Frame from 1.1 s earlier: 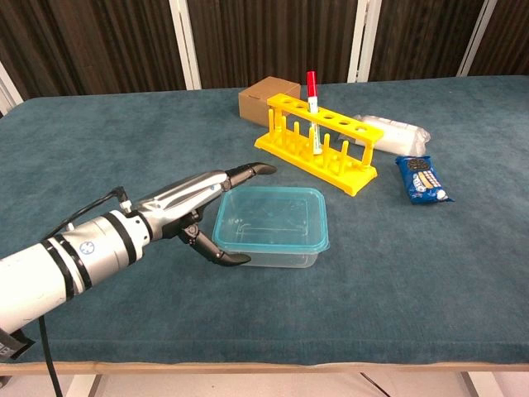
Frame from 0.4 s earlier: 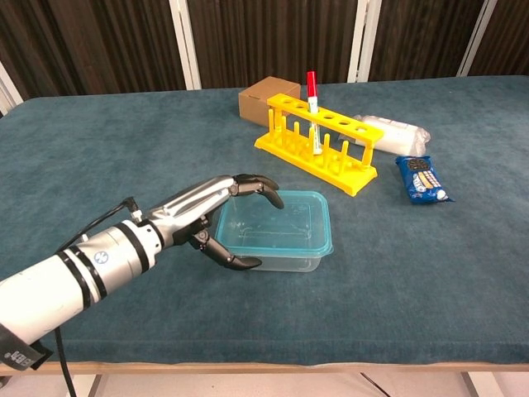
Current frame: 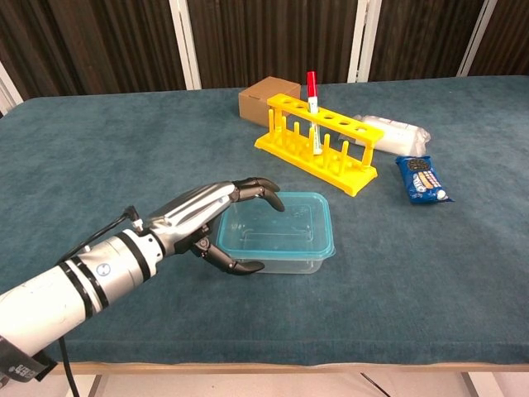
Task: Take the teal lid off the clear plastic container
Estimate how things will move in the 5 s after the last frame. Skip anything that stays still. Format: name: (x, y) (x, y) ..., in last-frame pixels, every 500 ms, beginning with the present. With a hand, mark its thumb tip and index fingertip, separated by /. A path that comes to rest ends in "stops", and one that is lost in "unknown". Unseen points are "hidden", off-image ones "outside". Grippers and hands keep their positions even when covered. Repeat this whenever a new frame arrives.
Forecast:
teal plastic lid: (276, 225) (276, 226) (274, 227) (272, 227) (271, 227) (269, 227) (266, 225) (264, 222) (257, 217) (256, 215) (253, 213)
clear plastic container: (275, 236) (276, 237) (274, 237) (272, 237) (271, 237) (269, 237) (266, 236) (264, 235) (257, 232) (255, 232) (252, 230)
left robot hand: (263, 265)/(283, 209) (264, 267)/(283, 211) (260, 267)/(280, 211) (259, 266)/(280, 212) (257, 267)/(279, 212) (255, 267)/(276, 212) (253, 265)/(274, 211) (251, 265)/(272, 210) (244, 261)/(266, 207) (243, 261)/(265, 206) (240, 258)/(262, 204)
right robot hand: outside (400, 264)/(360, 201) (324, 254)/(310, 230) (330, 260)/(314, 235) (318, 265)/(306, 243) (312, 264)/(304, 244) (312, 258)/(303, 238) (308, 245)/(301, 224) (292, 239)/(283, 218) (284, 235)/(277, 215) (276, 237)/(280, 227)

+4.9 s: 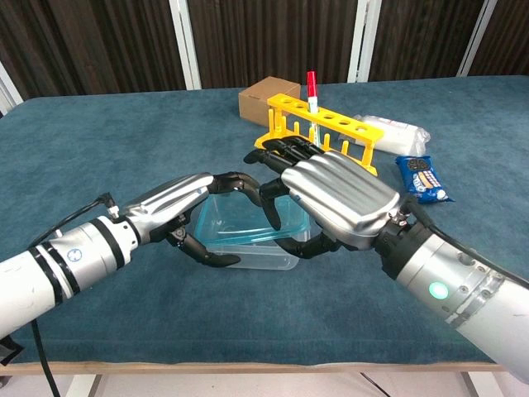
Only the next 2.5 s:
teal plastic lid: (252, 214) (262, 206) (305, 186) (380, 174) (400, 213) (408, 229)
clear plastic container: (251, 231) (257, 229) (266, 228) stops
left robot hand: (240, 259)/(262, 205) (237, 249)/(258, 189) (210, 214)/(229, 134) (159, 198)/(180, 116) (143, 200)/(165, 119) (80, 211)/(114, 128)
right robot hand: (275, 239)/(278, 228) (280, 229)/(290, 220) (301, 209)/(331, 207) (386, 201)/(404, 187) (424, 256)/(381, 188) outside

